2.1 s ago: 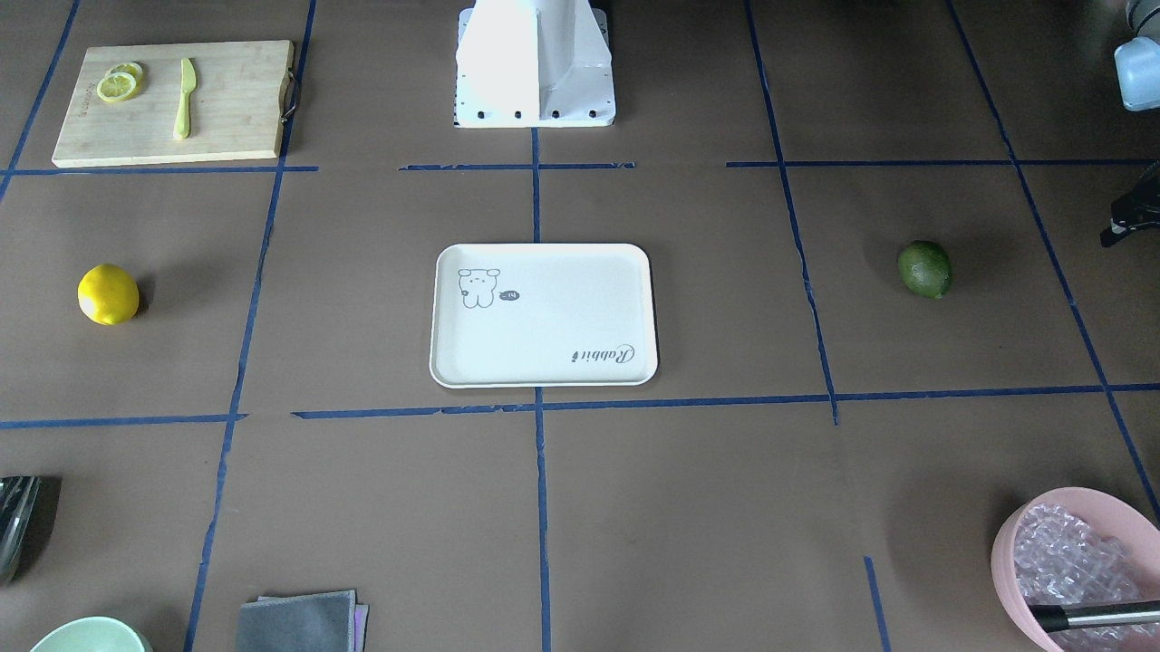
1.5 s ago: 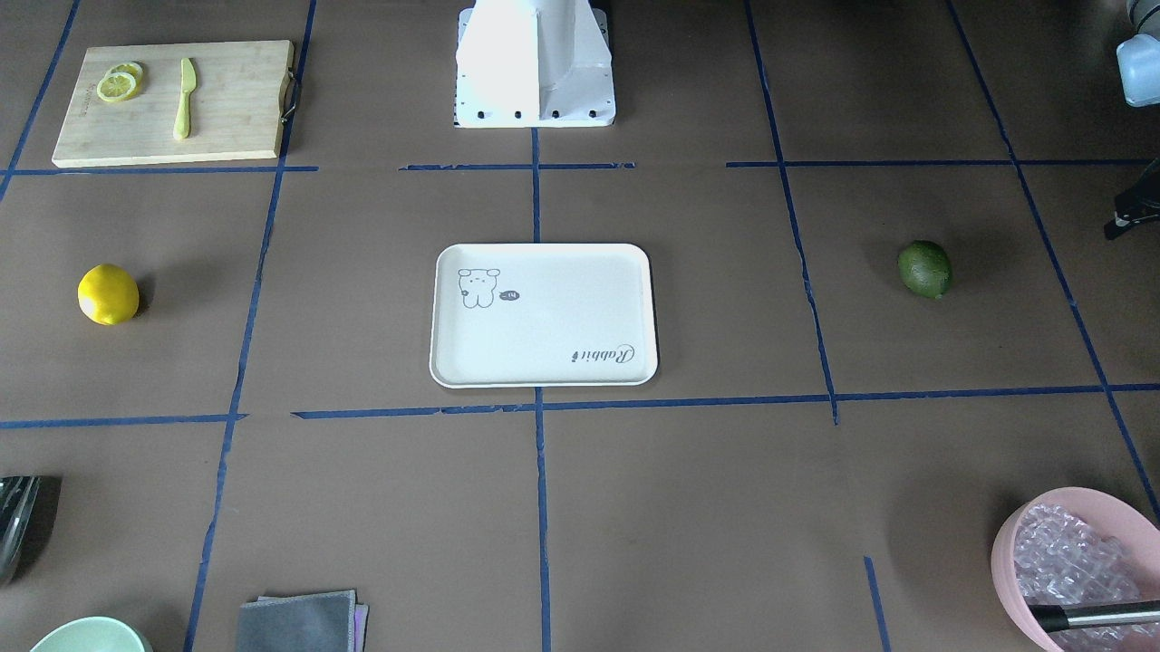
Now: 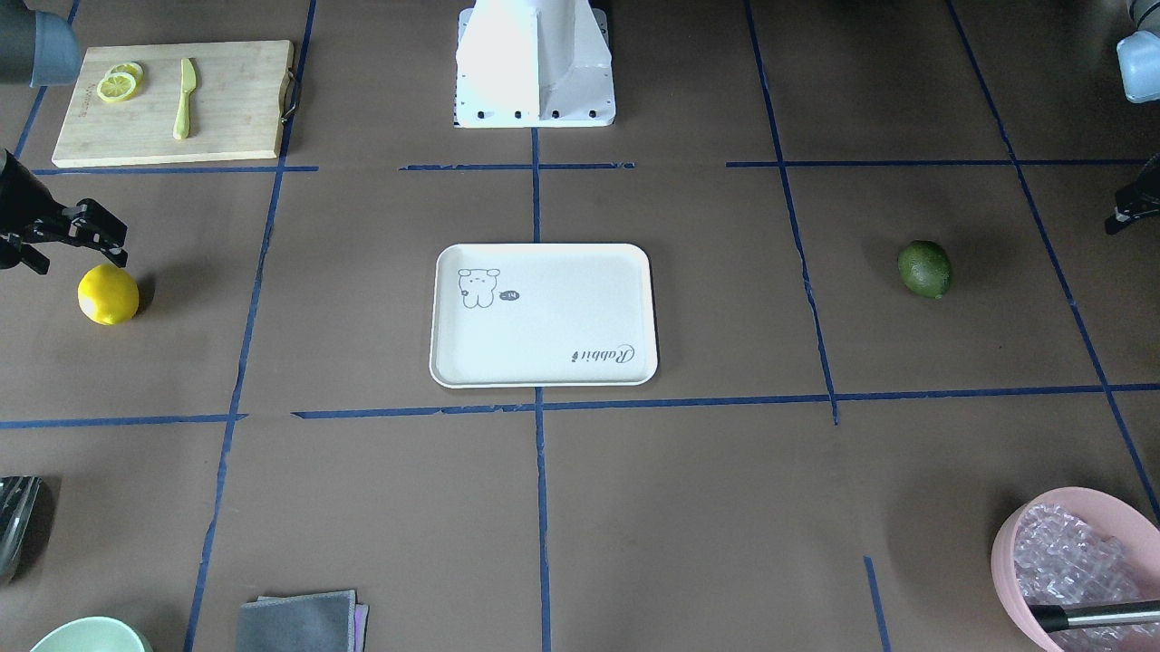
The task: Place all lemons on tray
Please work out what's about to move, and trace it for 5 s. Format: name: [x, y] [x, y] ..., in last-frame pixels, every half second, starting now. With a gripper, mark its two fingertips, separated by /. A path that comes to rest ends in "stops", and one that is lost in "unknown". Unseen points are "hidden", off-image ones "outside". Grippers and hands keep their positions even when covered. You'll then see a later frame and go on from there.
yellow lemon: [109, 295] [109, 295] [109, 295] [109, 295] [199, 290] [294, 284] [384, 280] [442, 286] [474, 289] stops
robot's left gripper: outside/[1108, 230] outside/[1108, 230] outside/[1109, 229] outside/[1109, 230] outside/[1109, 230] outside/[1107, 227] outside/[1105, 225] outside/[1104, 225] [1158, 242]/[1094, 230] [1059, 253]/[1000, 248] [985, 258]/[929, 260]
robot's right gripper: [123, 261]/[51, 268] [136, 274]/[67, 281] [136, 282]/[68, 293] [143, 289]/[75, 299] [149, 285]/[100, 293] [243, 272]/[196, 283] [423, 272]/[380, 277] [493, 286]/[452, 283] [496, 288]/[453, 283] [497, 276]/[439, 270] [451, 271]/[389, 265]

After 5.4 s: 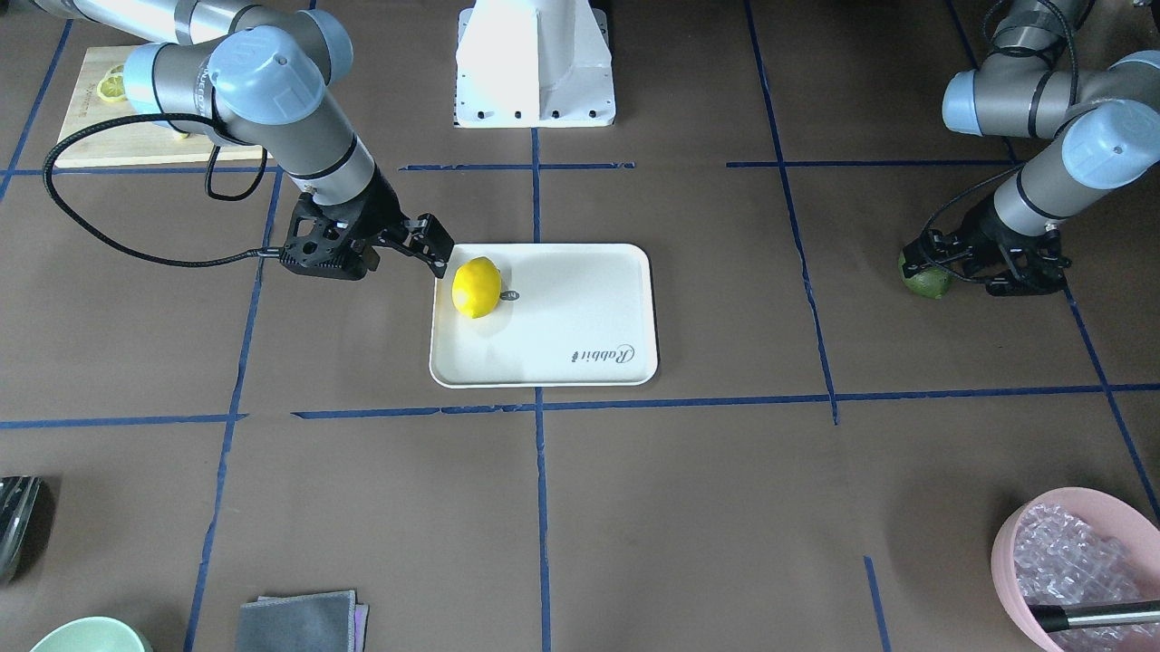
green lemon: [924, 270] [924, 270] [916, 273] [809, 281] [722, 287] [660, 292] [598, 296] stops
robot's left gripper: [962, 271]/[906, 272] [950, 271]/[895, 273] [933, 273]/[894, 273] [843, 285]/[803, 283] [678, 294]/[637, 292] [624, 305]/[582, 303] [611, 299]/[570, 297] [623, 299]/[564, 296] [681, 301]/[620, 298] [856, 293]/[793, 283] [1062, 277]/[991, 262]
robot's right gripper: [440, 272]/[379, 265] [440, 271]/[379, 265] [437, 272]/[376, 265] [392, 275]/[329, 270] [350, 282]/[287, 276] [335, 284]/[271, 278] [329, 286]/[265, 279] [320, 289]/[256, 281] [267, 293]/[200, 288] [136, 282]/[61, 285] [3, 255]/outside

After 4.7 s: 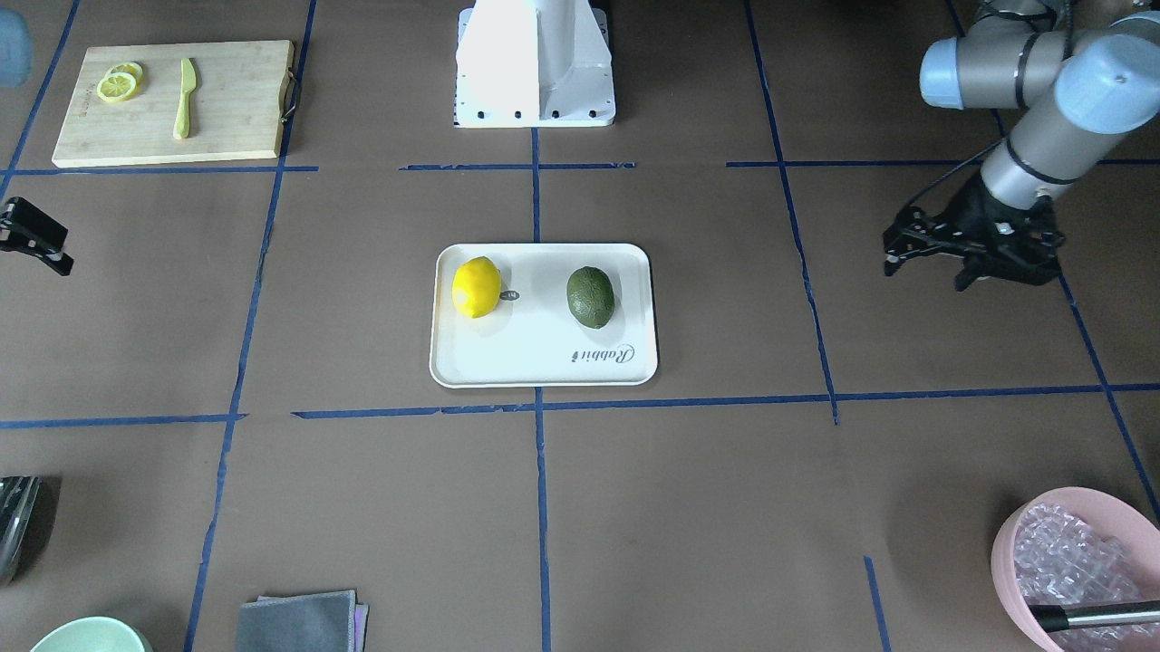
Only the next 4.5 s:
robot's left gripper: [950, 287]/[885, 273] [1140, 261]/[1065, 247] outside/[1108, 208] outside/[1108, 200] stops
robot's right gripper: [67, 269]/outside outside outside stops

